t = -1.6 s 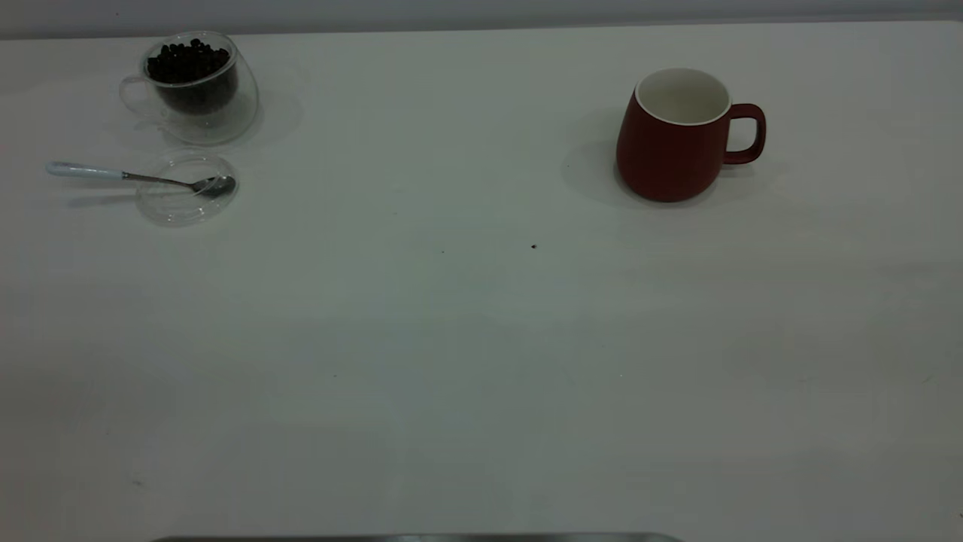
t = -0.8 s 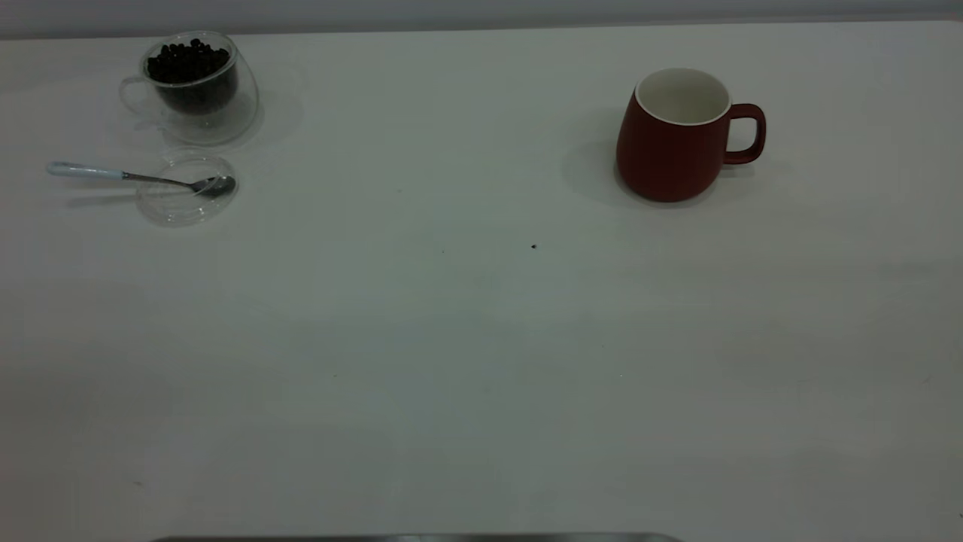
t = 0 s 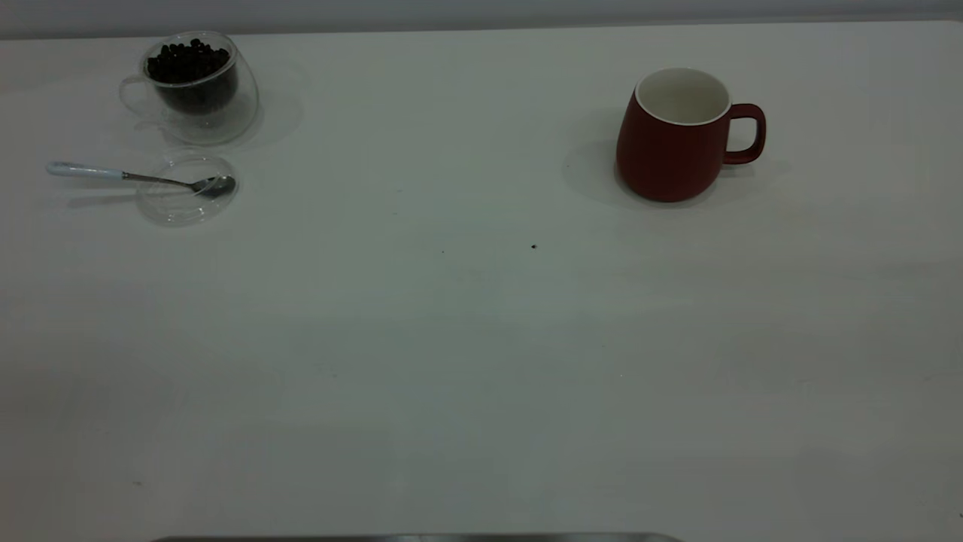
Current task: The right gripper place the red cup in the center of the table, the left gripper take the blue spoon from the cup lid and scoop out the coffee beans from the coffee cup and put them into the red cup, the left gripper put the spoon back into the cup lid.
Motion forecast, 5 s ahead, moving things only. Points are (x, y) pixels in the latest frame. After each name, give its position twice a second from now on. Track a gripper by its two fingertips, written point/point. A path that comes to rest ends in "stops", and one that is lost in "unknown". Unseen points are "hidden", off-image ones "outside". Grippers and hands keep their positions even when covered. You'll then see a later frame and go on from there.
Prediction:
red cup: (682, 135) (682, 135) (682, 135) (682, 135) (682, 135) (682, 135) (682, 135) (676, 136) (638, 142) (573, 162) (513, 179)
robot's right gripper: outside outside outside outside outside (888, 154)/(910, 101) (822, 149)/(834, 100) (777, 146)/(785, 97) (701, 155)/(702, 104) (616, 184)/(612, 130) (567, 171)/(576, 115)

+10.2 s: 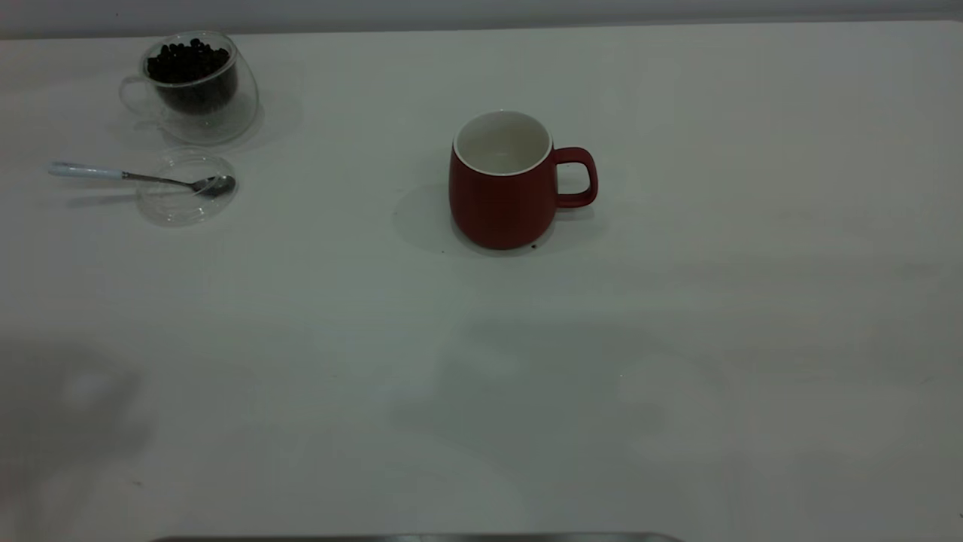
blue-handled spoon: (141, 178) (141, 178) (141, 178) (141, 178) (141, 178) (142, 174) (143, 172) (144, 171) (146, 171) (142, 168) (127, 162)
robot's left gripper: outside outside outside outside outside/(23, 144) (50, 181)/(67, 143) (66, 184)/(81, 148) (90, 168)/(104, 136) (98, 170)/(110, 137) (100, 164)/(107, 143) (97, 144)/(100, 135)

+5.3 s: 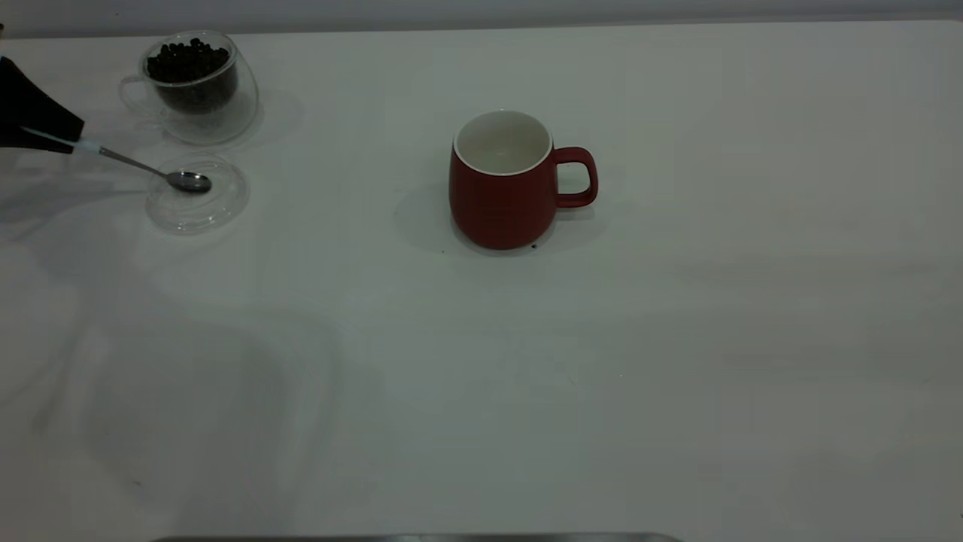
blue-handled spoon: (117, 158) hidden hidden hidden hidden hidden (115, 15) (137, 30) (144, 56) (139, 56) (110, 55)
robot's left gripper: (70, 142)/(74, 133) (58, 120)/(61, 112) (25, 49)/(30, 39) outside outside outside outside (93, 25)/(98, 22) (104, 47)/(108, 40) (102, 48)/(105, 38) (62, 49)/(64, 38)

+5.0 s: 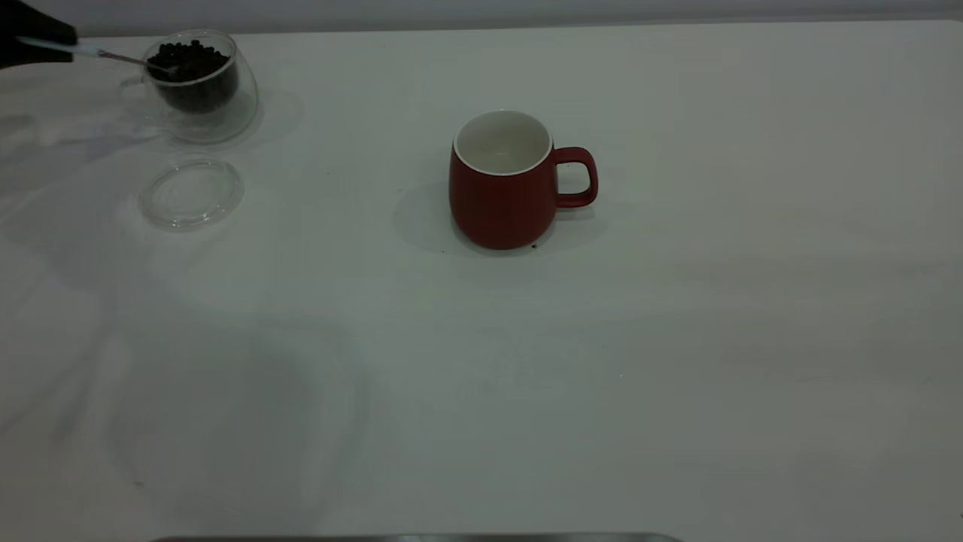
blue-handled spoon: (111, 56) (97, 43) (103, 27) (117, 20) (193, 22) (303, 28) (380, 38) (428, 59) (432, 93) (454, 93) (432, 56)
small portion of coffee beans: (190, 65) (183, 53) (190, 35) (206, 26) (280, 33) (386, 45) (463, 59) (509, 85) (501, 122) hidden hidden
robot's left gripper: (67, 50)/(69, 38) (46, 38)/(46, 27) (48, 20)/(47, 8) (61, 16)/(61, 4) (142, 15)/(143, 3) (256, 19)/(258, 7) (331, 23)/(333, 12) (374, 42)/(378, 31) (380, 67)/(384, 59) (404, 70)/(406, 67) (383, 25)/(386, 18)

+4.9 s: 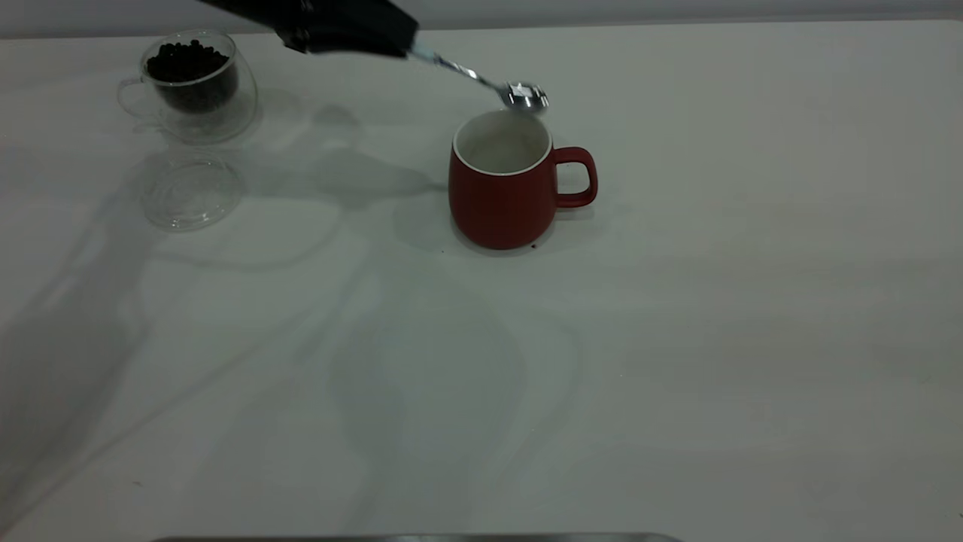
blue-handled spoon: (454, 68) (318, 2) (210, 66) (116, 132) (105, 169) (132, 187) (143, 195) stops
robot's left gripper: (399, 41)/(402, 35) outside (127, 51)/(127, 39) (43, 117)/(45, 106) (54, 175)/(56, 165) (84, 188)/(85, 178) (94, 200)/(95, 178) (74, 206)/(82, 158) outside outside outside

